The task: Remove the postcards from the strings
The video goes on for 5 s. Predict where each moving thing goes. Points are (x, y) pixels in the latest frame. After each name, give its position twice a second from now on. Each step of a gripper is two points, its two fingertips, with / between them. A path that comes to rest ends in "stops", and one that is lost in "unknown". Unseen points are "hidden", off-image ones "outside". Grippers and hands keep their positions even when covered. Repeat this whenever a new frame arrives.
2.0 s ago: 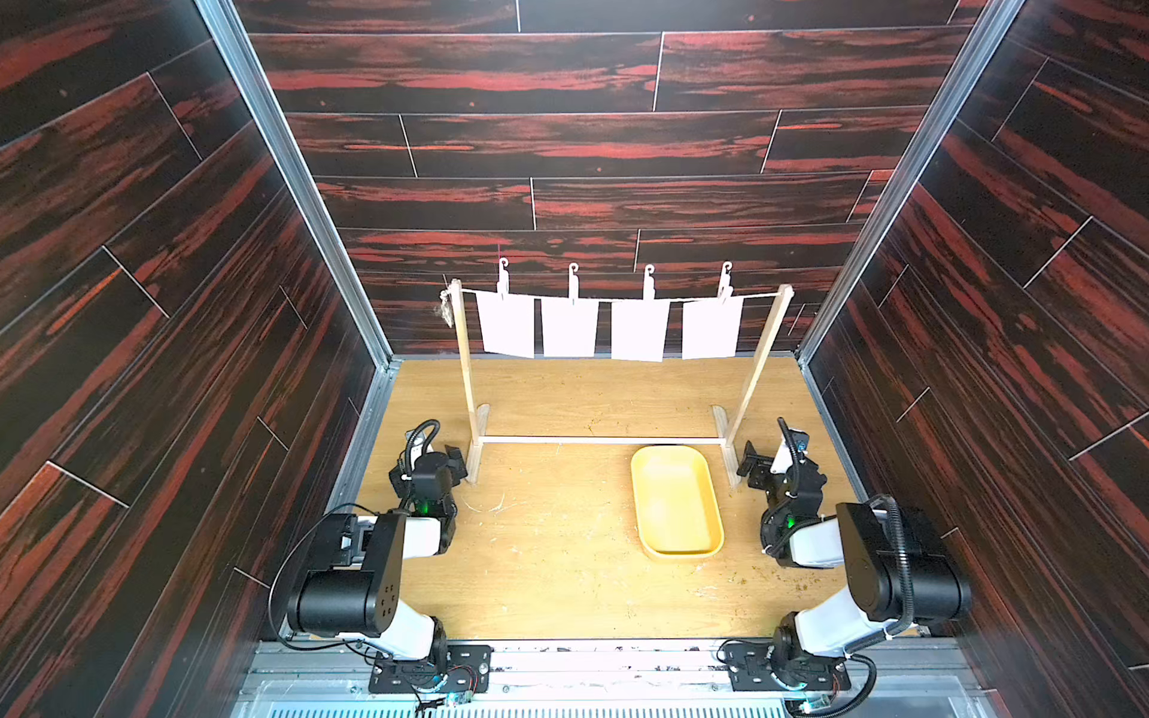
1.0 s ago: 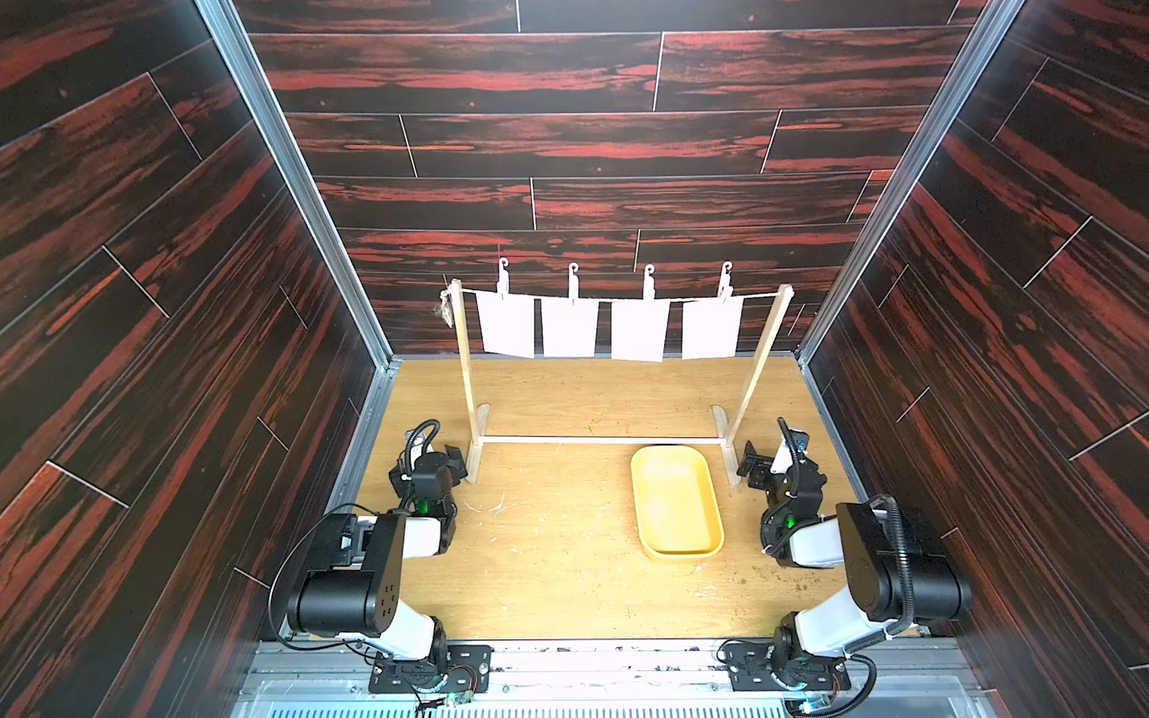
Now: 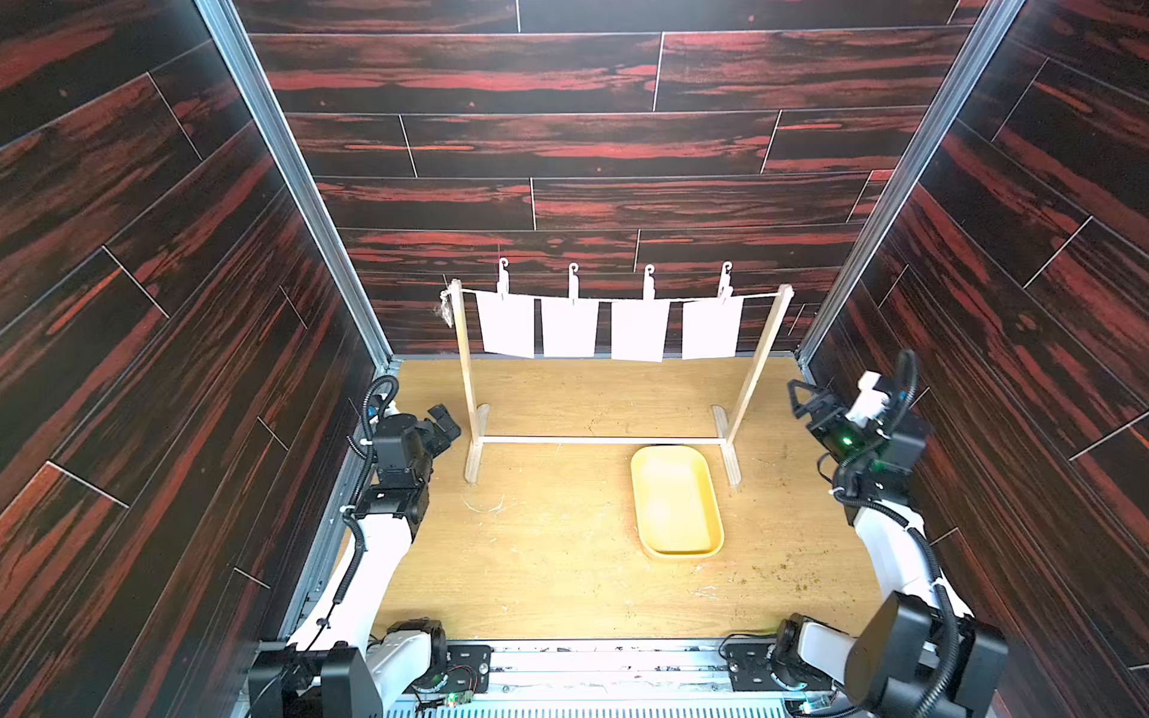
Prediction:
robot's left gripper: (408, 435)/(445, 408) (468, 414)/(505, 397) (536, 402)/(571, 396) (599, 381)/(639, 379) (643, 351)/(679, 349) (662, 345)/(696, 346) (690, 345)/(709, 348) (699, 362)/(716, 367) (711, 363)/(715, 365) (707, 362)/(708, 362) (701, 355)/(702, 355)
robot's right gripper: (792, 383)/(811, 405) (812, 371)/(815, 395) (810, 364)/(814, 388) (800, 362)/(814, 379) (773, 365)/(791, 376) (768, 367)/(785, 376) (768, 366)/(786, 373) (768, 360)/(785, 368) (767, 360)/(784, 368) (770, 321)/(788, 323) (763, 267)/(778, 265)

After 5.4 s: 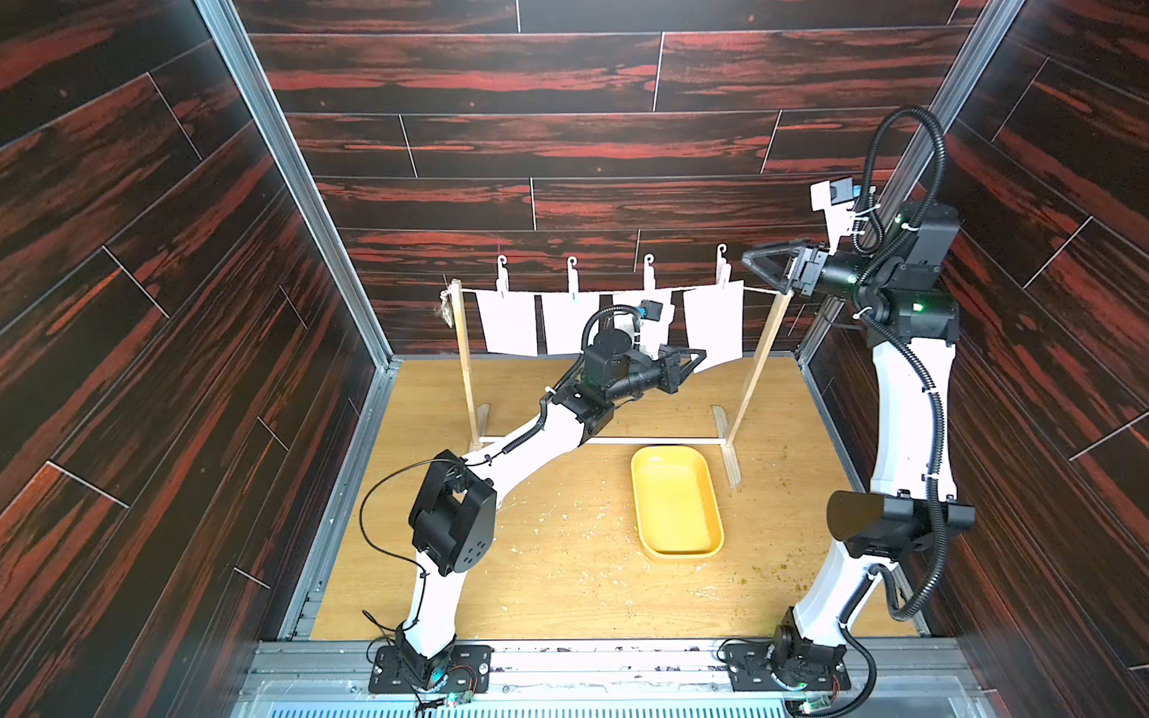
white postcard: (713, 327) (713, 329) (713, 330) (713, 329) (715, 328) (715, 328) (715, 328) (715, 327) (715, 327) (704, 341) (692, 371)
robot's left gripper: (704, 352)/(704, 352) (703, 354)/(704, 354) (702, 355)/(703, 355) (702, 353)/(703, 354) (704, 353)/(704, 354) (704, 353)/(705, 353) (704, 353)/(704, 353) (704, 351)/(705, 351) (704, 351)/(705, 351) (700, 368)/(701, 368) (686, 398)/(687, 399)
robot's right gripper: (744, 255)/(753, 250) (724, 255)/(731, 250) (710, 260)/(715, 255) (707, 267)/(712, 262) (709, 266)/(710, 262) (708, 267)/(709, 262) (708, 266)/(709, 263) (709, 263)/(710, 261) (710, 259)/(711, 257) (713, 248)/(714, 246) (715, 246)/(717, 245)

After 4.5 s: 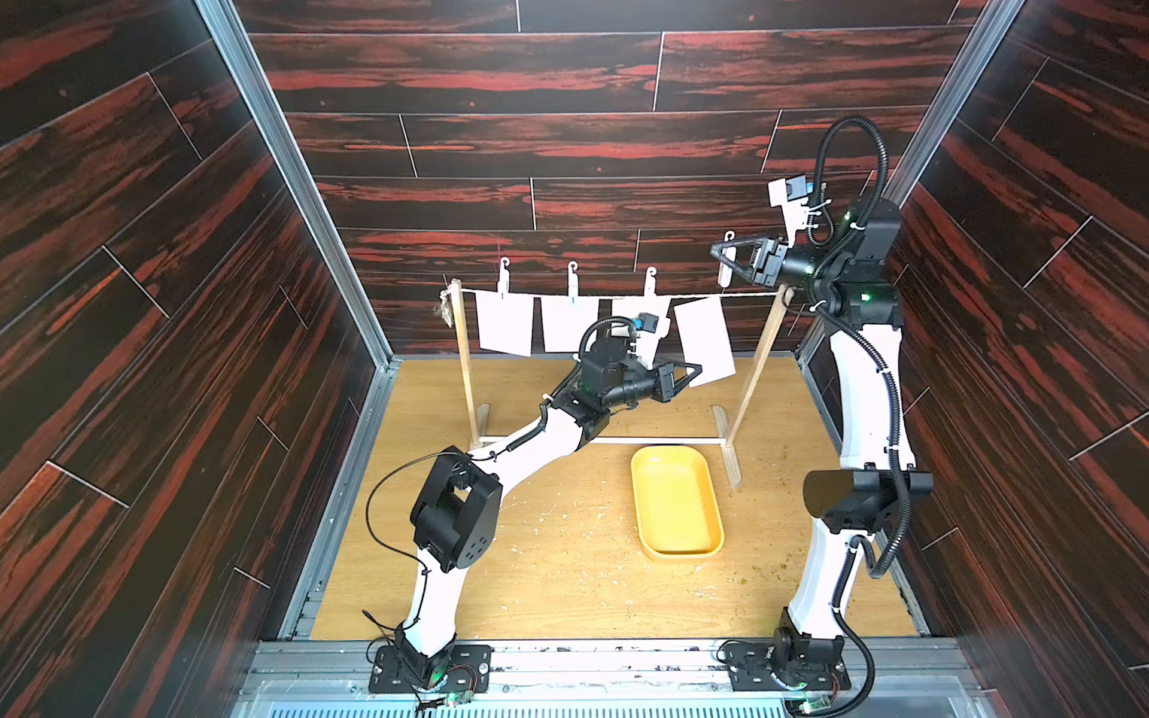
white postcard: (704, 341) (692, 371) (677, 391) (641, 416) (594, 460) (555, 485) (535, 501) stops
white clothespin with hook: (727, 260) (729, 260) (736, 266) (725, 321) (707, 388) (684, 443) (670, 479) (668, 488) (661, 497) stops
robot's left gripper: (700, 368)/(701, 368) (686, 398)/(687, 399) (669, 417)/(670, 417) (636, 441)/(637, 441) (590, 484)/(590, 484) (544, 514)/(545, 514) (517, 527)/(535, 518) (503, 528)/(527, 514) (514, 510)/(536, 496) (536, 475)/(561, 464) (577, 401)/(605, 396)
robot's right gripper: (713, 248)/(714, 246) (715, 246)/(717, 245) (720, 254)/(722, 252) (710, 308)/(712, 306) (689, 377)/(693, 375) (656, 447)/(660, 446) (652, 471)/(657, 471) (653, 478)/(658, 478) (650, 490)/(666, 491) (651, 467)/(683, 466) (665, 446)/(692, 439)

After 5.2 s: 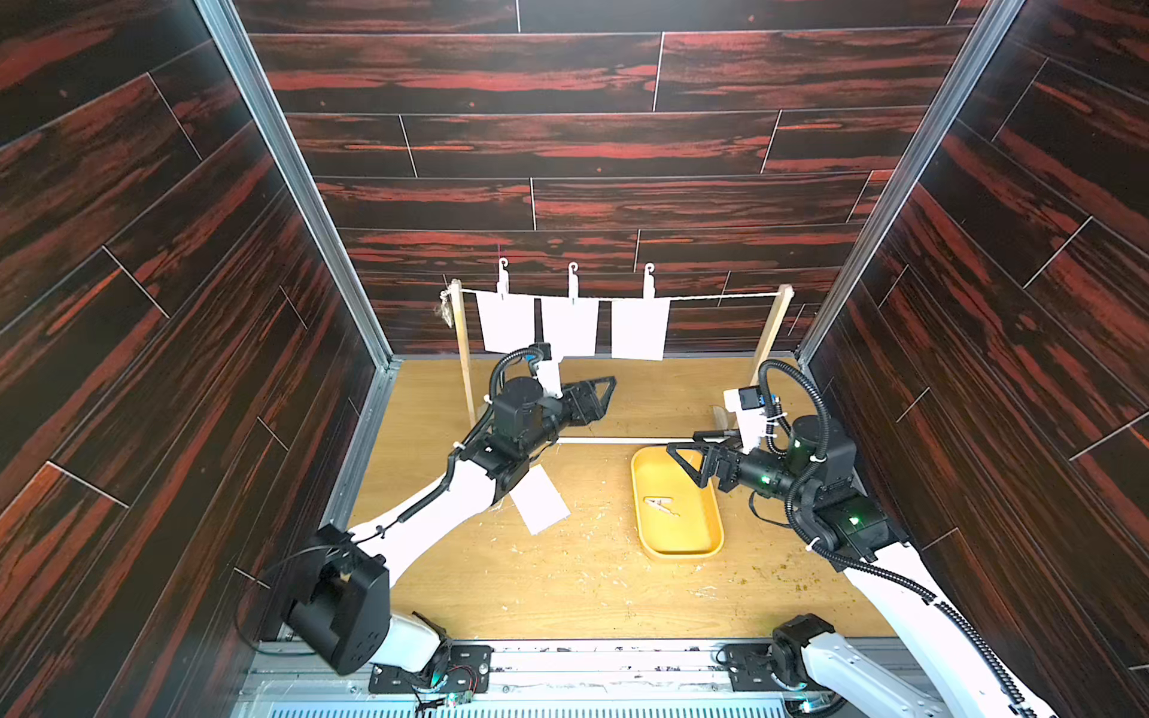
robot's left gripper: (587, 384)/(615, 381) (604, 347)/(634, 345) (625, 348)/(643, 349) (636, 358)/(641, 359) (640, 357)/(641, 357) (628, 356)/(629, 356) stops
robot's right gripper: (667, 447)/(692, 437) (667, 448)/(689, 435) (667, 450)/(689, 436) (666, 444)/(689, 430) (663, 430)/(687, 415) (661, 355)/(686, 339) (662, 280)/(682, 267) (652, 259)/(666, 251) (642, 269)/(649, 264) (638, 277)/(641, 271) (638, 279)/(641, 273)

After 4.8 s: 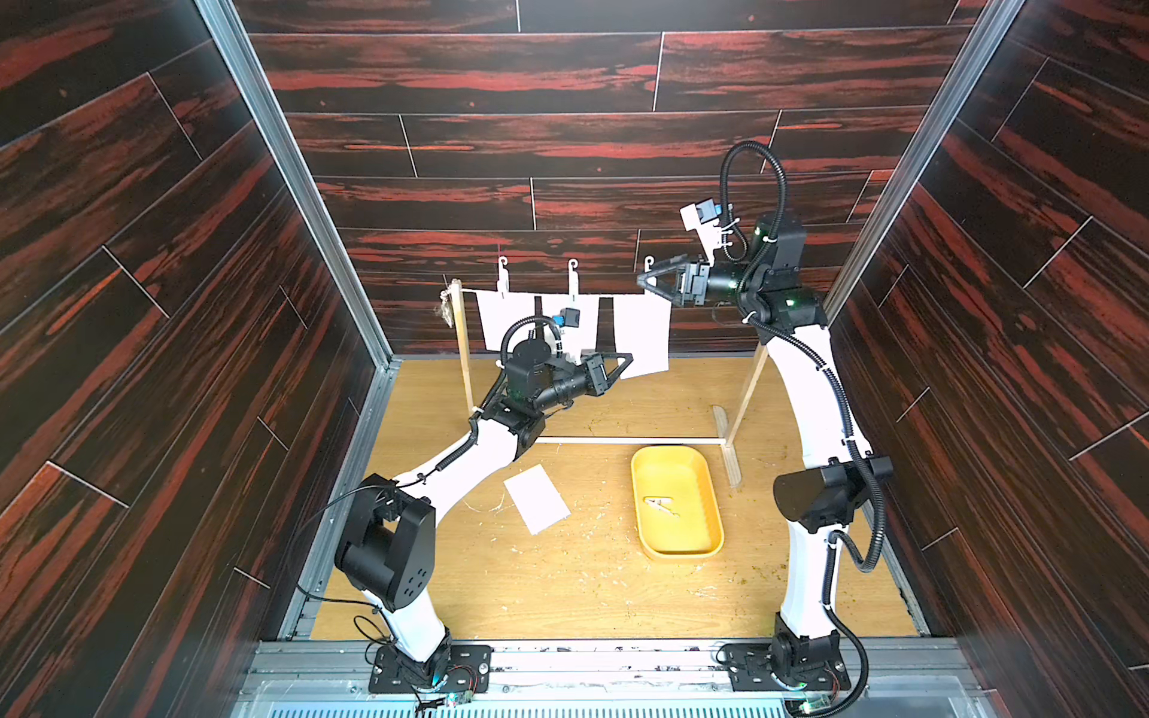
white postcard: (641, 336) (642, 336) (642, 336) (643, 336) (643, 336) (643, 334) (637, 341) (631, 366) (621, 397) (605, 432) (582, 467)
white clothespin with hook: (648, 280) (649, 280) (649, 280) (650, 280) (651, 280) (652, 279) (652, 277) (655, 269) (666, 259) (684, 255) (697, 328)
robot's left gripper: (630, 357)/(631, 357) (630, 357)/(631, 357) (630, 357)/(631, 357) (630, 357)/(630, 357) (630, 356)/(630, 356) (630, 355)/(631, 355) (629, 363)/(629, 363) (625, 387)/(625, 387) (615, 419)/(616, 419) (598, 451)/(599, 451) (573, 488)/(574, 487)
robot's right gripper: (638, 278)/(641, 272) (639, 280)/(641, 274) (639, 278)/(641, 274) (640, 277)/(641, 274) (640, 276)/(641, 273) (640, 274)/(641, 272) (641, 268)/(643, 266) (645, 258)/(648, 256) (652, 250)/(656, 249) (675, 239)/(680, 237) (690, 306)/(694, 303)

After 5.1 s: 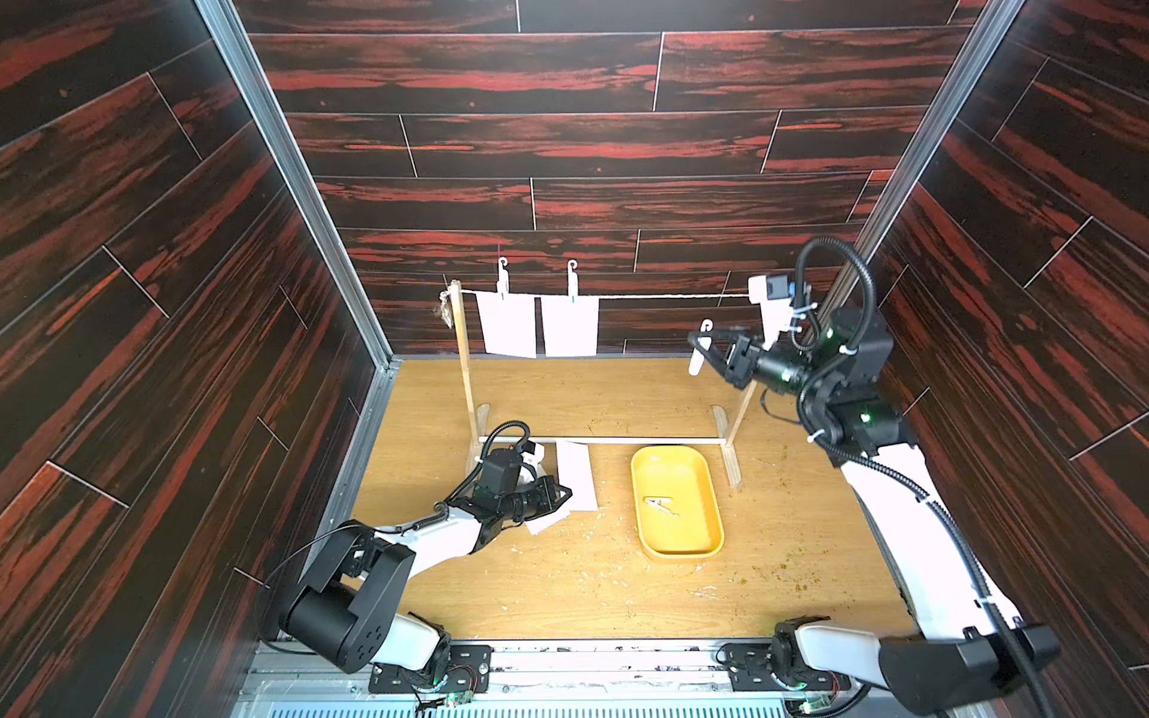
white postcard: (576, 476) (571, 497) stops
white clothespin with hook: (700, 348) (691, 425) (677, 468) (667, 485) (664, 485) stops
robot's left gripper: (570, 494)/(571, 493) (561, 514)/(567, 511) (526, 523)/(543, 517) (508, 506)/(528, 498) (521, 492)/(540, 484) (527, 455)/(552, 445) (537, 392)/(569, 383) (532, 364)/(563, 353) (544, 341)/(568, 334) (560, 342)/(568, 339) (574, 356)/(577, 355)
robot's right gripper: (690, 336)/(694, 333) (679, 415)/(683, 413) (664, 459)/(669, 458) (656, 476)/(663, 477) (656, 467)/(672, 470) (654, 451)/(680, 450) (651, 442)/(674, 431) (653, 441)/(670, 425) stops

